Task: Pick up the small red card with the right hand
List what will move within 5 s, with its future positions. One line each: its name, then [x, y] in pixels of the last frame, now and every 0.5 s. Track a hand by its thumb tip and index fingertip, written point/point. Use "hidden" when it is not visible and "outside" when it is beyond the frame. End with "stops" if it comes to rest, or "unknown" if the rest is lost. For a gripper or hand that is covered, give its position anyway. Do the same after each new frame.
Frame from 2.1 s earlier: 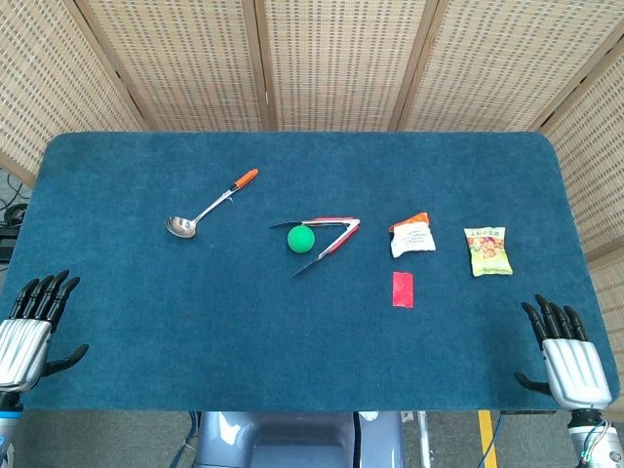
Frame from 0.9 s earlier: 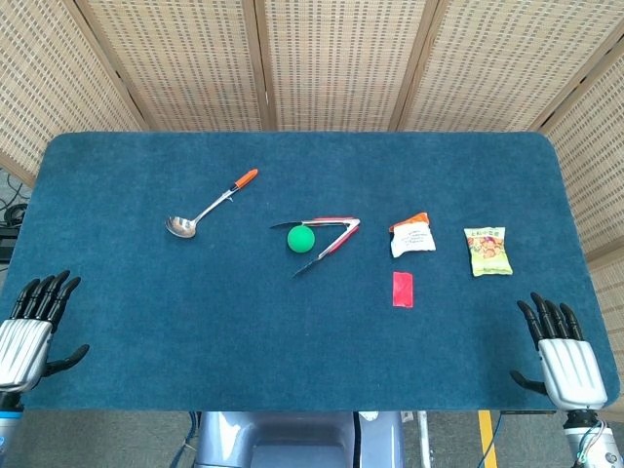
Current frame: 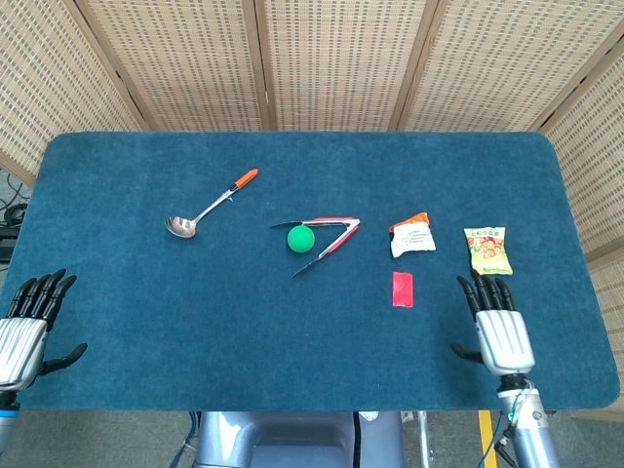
left hand: [86, 344]/[75, 277] [85, 344]/[74, 276] [84, 343]/[72, 275] [80, 340]/[67, 272] [77, 338]/[63, 269] [77, 337]/[63, 269] [79, 337]/[64, 269] [78, 336]/[62, 267] [81, 336]/[65, 268] [84, 339]/[70, 270] [86, 341]/[73, 272]
right hand: [452, 346]/[458, 277] [426, 333]/[431, 272] [412, 327]/[416, 271] [401, 320]/[404, 264] [396, 312]/[400, 257] [398, 308]/[404, 255] [400, 308]/[405, 254] [403, 301]/[409, 251] [408, 288]/[415, 234] [410, 293]/[416, 255] [410, 300]/[416, 273]

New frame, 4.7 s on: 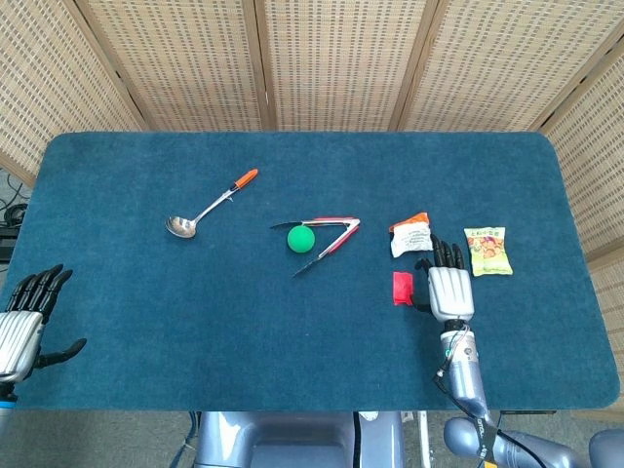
right hand: [411, 296]/[416, 266] [409, 302]/[415, 276] [407, 306]/[414, 283] [407, 304]/[412, 284] [405, 302]/[408, 286] [403, 299]/[405, 290] stops

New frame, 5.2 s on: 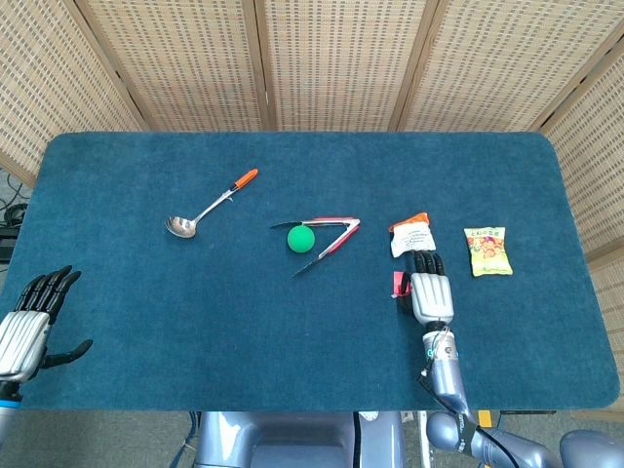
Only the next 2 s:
small red card: [403, 285] [397, 280] [415, 278] [472, 308] [510, 339]
right hand: [399, 294]/[402, 292] [393, 286]/[395, 282] [412, 283]/[417, 261] [469, 312]/[485, 257] [508, 342]/[534, 276]

